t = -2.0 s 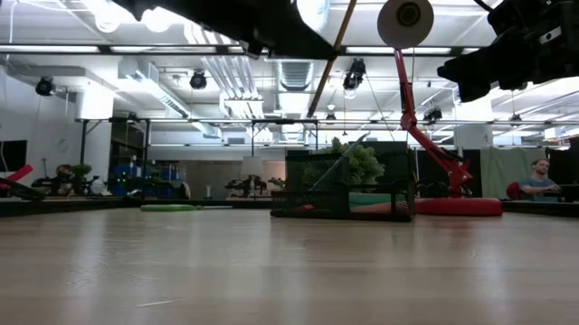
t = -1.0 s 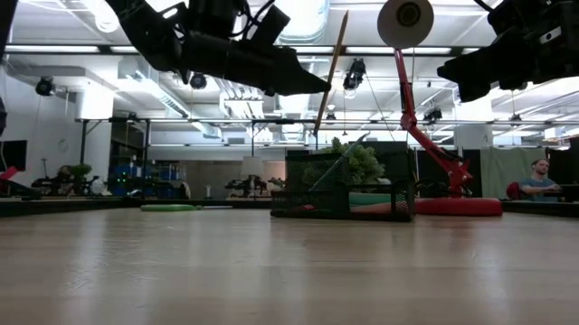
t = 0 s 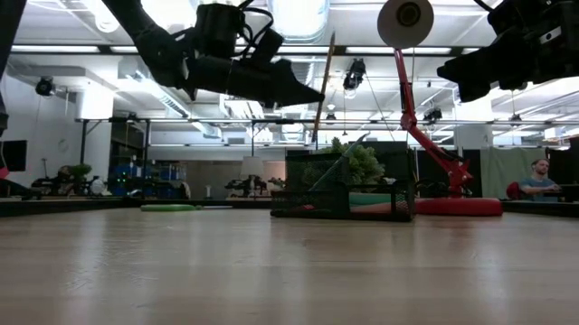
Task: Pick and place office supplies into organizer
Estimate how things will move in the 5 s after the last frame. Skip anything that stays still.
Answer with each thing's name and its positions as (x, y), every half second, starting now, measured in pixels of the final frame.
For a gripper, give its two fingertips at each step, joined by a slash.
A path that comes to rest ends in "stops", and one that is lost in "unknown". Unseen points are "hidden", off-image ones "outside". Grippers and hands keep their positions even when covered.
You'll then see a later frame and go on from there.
yellow pencil: (324, 87) (331, 96) (338, 105) (340, 108) (334, 115) (331, 123) (330, 135) (328, 141) (329, 141) (333, 131) (338, 135)
robot's left gripper: (321, 100)/(321, 100) (334, 103)/(334, 103) (338, 111)/(338, 111) (339, 118)/(339, 118) (334, 122)/(334, 122) (330, 131)/(330, 131) (327, 143)/(327, 143) (326, 150)/(326, 150) (326, 151)/(326, 151) (330, 140)/(330, 140) (332, 148)/(332, 148)

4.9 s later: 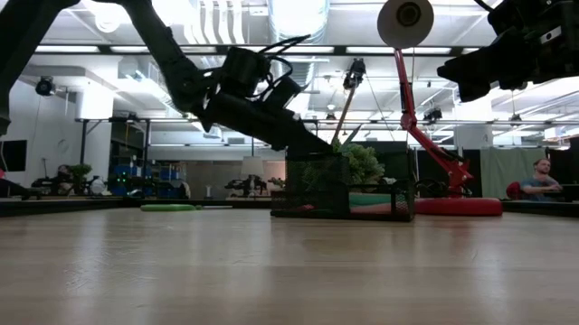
yellow pencil: (337, 135) (343, 137) (343, 140) (336, 147) (335, 149) (331, 163) stops
robot's left gripper: (330, 148)/(330, 148) (335, 150)/(335, 150) (332, 153)/(332, 153) (326, 157)/(326, 157) (324, 158)/(324, 158) (324, 157)/(324, 159) (324, 143)/(323, 144) (297, 135)/(296, 135) (238, 155)/(237, 156) (196, 170)/(198, 171) (175, 184)/(177, 185)

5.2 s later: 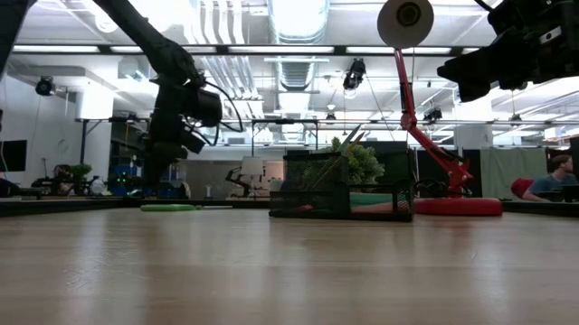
green-handled scissors: (181, 208) (181, 208) (181, 208) (180, 208) (179, 207) (178, 206) (188, 192) (197, 195) (204, 202) (212, 210) (214, 211)
robot's left gripper: (153, 182)/(154, 184) (134, 196)/(135, 197) (147, 200)/(146, 202) (153, 201)/(152, 203) (146, 214)/(144, 216) (145, 215)/(145, 216) (158, 198)/(158, 198) (181, 172)/(180, 172) (212, 128)/(212, 128) (207, 129)/(207, 129) (191, 150)/(191, 150)

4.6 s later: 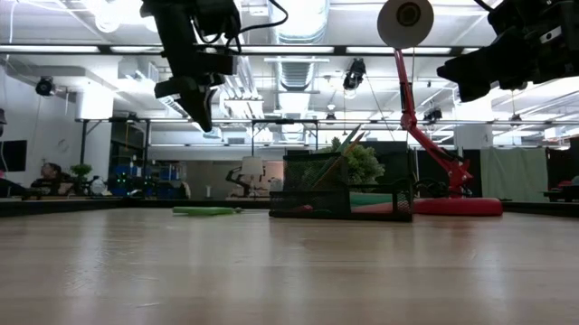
green-handled scissors: (214, 211) (214, 211) (214, 211) (214, 211) (214, 211) (214, 211) (220, 212) (228, 212) (236, 212) (241, 211) (243, 196)
robot's left gripper: (207, 129)/(207, 129) (189, 158)/(189, 158) (194, 177)/(176, 177) (194, 189)/(177, 187) (192, 206)/(175, 204) (187, 215)/(170, 212) (194, 215)/(175, 214) (214, 213)/(196, 216) (230, 212)/(214, 216) (214, 244)/(212, 245) (224, 213)/(223, 213)

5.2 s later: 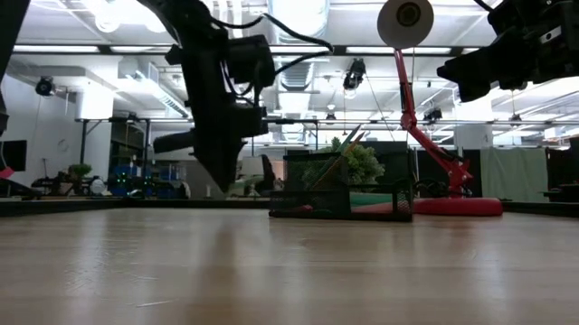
green-handled scissors: (243, 183) (242, 145) (263, 98) (289, 58) (306, 56) (316, 76) (313, 81) (318, 113) (316, 125) (314, 138) (325, 150)
robot's left gripper: (228, 191)/(227, 191) (236, 151)/(235, 151) (259, 90)/(259, 90) (284, 15)/(283, 15) (302, 25)/(301, 25) (308, 37)/(308, 37) (312, 37)/(312, 37) (324, 68)/(324, 68) (325, 86)/(325, 86) (317, 101)/(317, 101) (315, 106)/(316, 100)

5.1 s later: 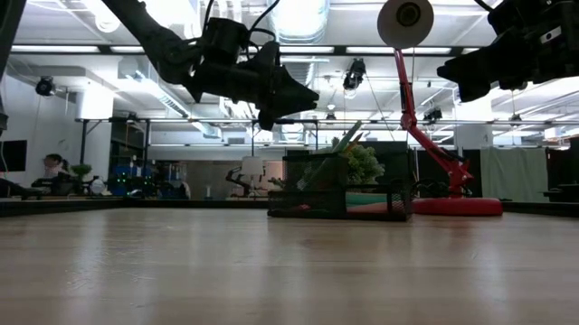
robot's left gripper: (315, 105)/(317, 99) (319, 86)/(320, 81) (313, 68)/(313, 68) (272, 66)/(272, 66) (226, 68)/(226, 68) (192, 57)/(192, 57) (157, 56)/(157, 56) (151, 99)/(151, 99) (150, 85)/(150, 85) (151, 91)/(151, 91) (152, 97)/(152, 97)

